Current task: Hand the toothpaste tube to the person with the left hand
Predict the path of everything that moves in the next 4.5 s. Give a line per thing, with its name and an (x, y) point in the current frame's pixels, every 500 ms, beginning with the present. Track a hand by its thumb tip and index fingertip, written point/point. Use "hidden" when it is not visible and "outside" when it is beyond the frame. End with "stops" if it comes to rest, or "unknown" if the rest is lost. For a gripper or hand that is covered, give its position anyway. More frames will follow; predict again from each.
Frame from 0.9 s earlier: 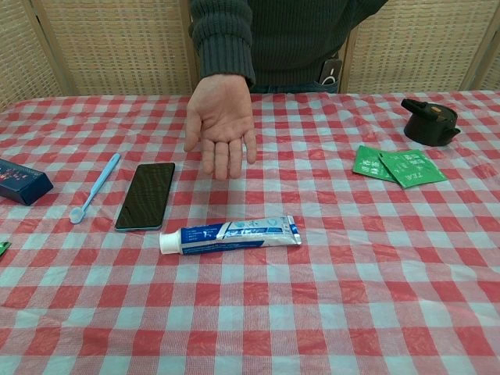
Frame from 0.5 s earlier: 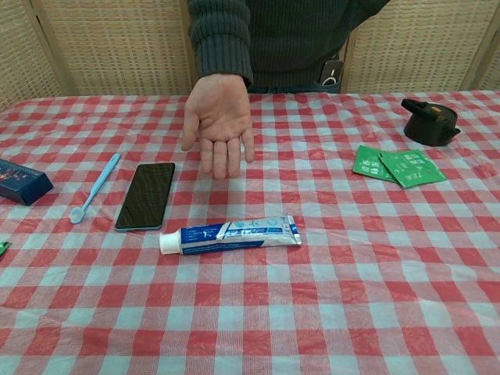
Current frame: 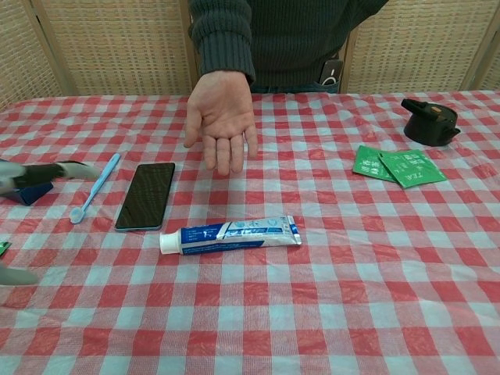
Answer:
blue and white toothpaste tube: (231, 236) (231, 236) (231, 236) (230, 234) (209, 233) (185, 171) (182, 135) (198, 132) (211, 131) (198, 126)
left robot hand: (36, 279)/(99, 173) (176, 262)/(216, 176) (216, 256)/(240, 205) (228, 244)/(237, 220) (202, 244)/(216, 219) (174, 186)/(192, 155) (173, 147)/(190, 118) (194, 143)/(205, 118) (202, 154)/(233, 73) (187, 58)/(215, 0)
human hand on the right: (187, 146)/(210, 168) (192, 146)/(216, 167) (193, 147)/(217, 166) (194, 147)/(219, 166) (193, 145)/(216, 166) (191, 144)/(214, 165) (186, 141)/(207, 163) (185, 137)/(202, 159) (187, 134)/(204, 153) (180, 127)/(193, 148)

